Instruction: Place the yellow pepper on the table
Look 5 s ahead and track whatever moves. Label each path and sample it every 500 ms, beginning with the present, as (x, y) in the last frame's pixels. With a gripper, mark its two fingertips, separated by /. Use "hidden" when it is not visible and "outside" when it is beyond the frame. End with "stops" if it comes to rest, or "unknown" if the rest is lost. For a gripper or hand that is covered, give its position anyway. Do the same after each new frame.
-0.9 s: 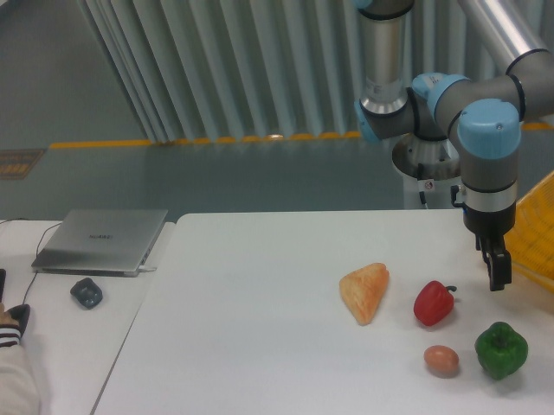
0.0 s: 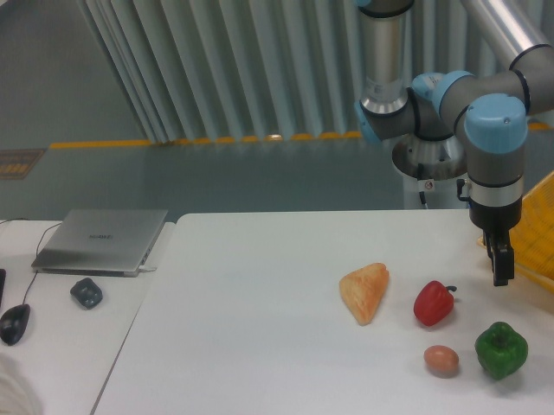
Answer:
gripper: (500, 283)/(489, 247) (498, 286)/(486, 250) (522, 282)/(523, 245) outside outside outside outside outside outside outside outside

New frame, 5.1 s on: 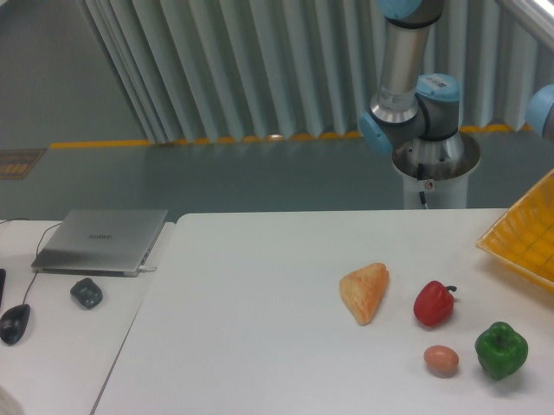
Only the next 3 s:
yellow bell pepper: hidden (544, 254) (509, 269) (498, 283) (491, 293) (490, 297) (490, 300)
gripper: outside outside (527, 279)/(513, 255) (512, 299)/(495, 273) (510, 308)/(493, 281) (517, 318)/(493, 279) (514, 314)/(492, 275)

